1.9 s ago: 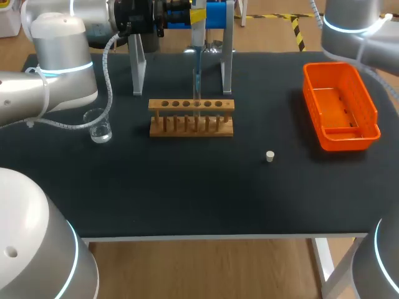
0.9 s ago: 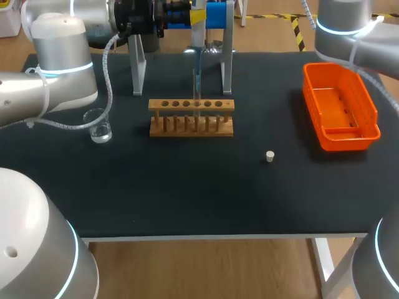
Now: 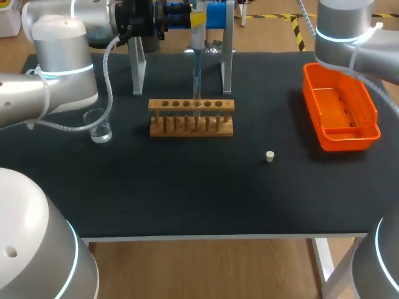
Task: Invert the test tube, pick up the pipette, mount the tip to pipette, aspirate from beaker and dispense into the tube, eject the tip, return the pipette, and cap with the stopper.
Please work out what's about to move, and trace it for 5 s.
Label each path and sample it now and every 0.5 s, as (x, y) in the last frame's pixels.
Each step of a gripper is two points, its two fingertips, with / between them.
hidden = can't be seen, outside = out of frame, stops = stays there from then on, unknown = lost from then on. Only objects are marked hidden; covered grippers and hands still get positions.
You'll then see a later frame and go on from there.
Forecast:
robot's right gripper: outside outside outside (255, 31)/(250, 4) (234, 70)/(230, 46) (214, 88)/(211, 67) (199, 94)/(197, 72) (189, 99)/(188, 77) (184, 101)/(185, 79) stops

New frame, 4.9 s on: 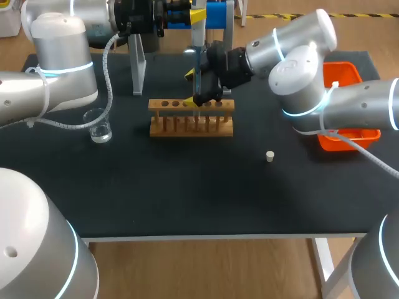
white and blue pipette: (198, 28) (199, 27) (199, 24) (200, 20) (201, 15) (195, 13) (184, 11) (174, 9) (165, 33) (180, 51) (194, 62)
translucent blue pipette tip: (198, 83) (198, 82) (197, 78) (197, 75) (197, 71) (190, 68) (179, 67) (168, 66) (162, 90) (178, 108) (193, 117)
robot's left gripper: (206, 5)/(206, 10) (206, 4)/(207, 10) (208, 0)/(208, 6) outside/(209, 2) outside outside outside outside (171, 7)/(174, 14) (186, 31)/(189, 38) (202, 42)/(205, 49)

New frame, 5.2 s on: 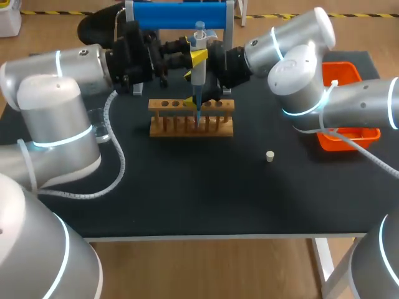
robot's right gripper: (182, 103)/(183, 81) (182, 103)/(183, 81) (193, 104)/(193, 81) (219, 102)/(219, 79) (240, 100)/(236, 75) (233, 92)/(227, 66) (213, 88)/(207, 63) (201, 82)/(198, 61) (193, 77)/(189, 58) (187, 73)/(185, 60) (185, 70)/(184, 63)

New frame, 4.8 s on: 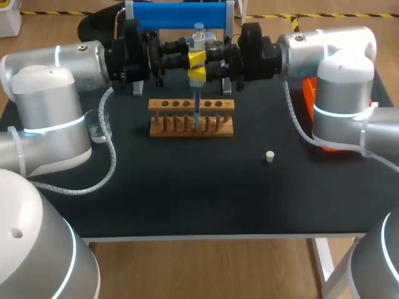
white and blue pipette: (198, 67) (198, 67) (211, 67) (254, 52) (292, 41) (294, 40) (330, 32) (363, 27) (374, 30) (379, 31) (381, 32)
translucent blue pipette tip: (197, 121) (196, 120) (206, 119) (246, 103) (279, 94) (281, 93) (312, 85) (340, 80) (350, 82) (355, 82) (357, 83)
robot's left gripper: (204, 45)/(205, 52) (204, 44)/(206, 53) (201, 36)/(208, 61) stops
robot's right gripper: (185, 72)/(184, 62) (185, 71)/(184, 63) (199, 71)/(197, 63) (244, 55)/(241, 48) (282, 46)/(279, 39) (282, 45)/(278, 39) (324, 32)/(321, 25) (362, 27)/(359, 21) (369, 30)/(366, 23) (372, 31)/(369, 25) (374, 32)/(371, 25)

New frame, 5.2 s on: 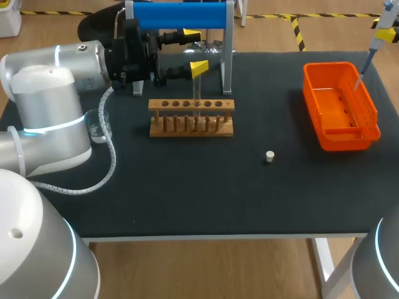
robot's left gripper: (201, 36)/(208, 61) (222, 24)/(230, 48) outside/(288, 16) outside/(319, 3) outside outside outside outside outside stops

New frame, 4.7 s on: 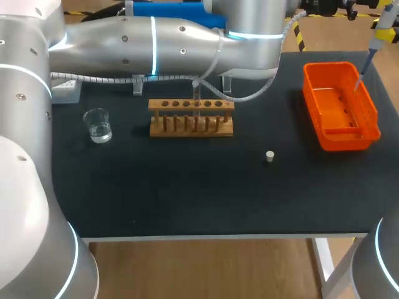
translucent blue pipette tip: (358, 83) (358, 83) (359, 84) (360, 85) (360, 86) (357, 92) (348, 106) (338, 120) (335, 126) stops
robot's left gripper: outside outside outside (394, 0)/(394, 0) (393, 2)/(393, 2) (393, 3)/(393, 3) (393, 5)/(393, 5) (393, 7)/(393, 7) outside outside outside

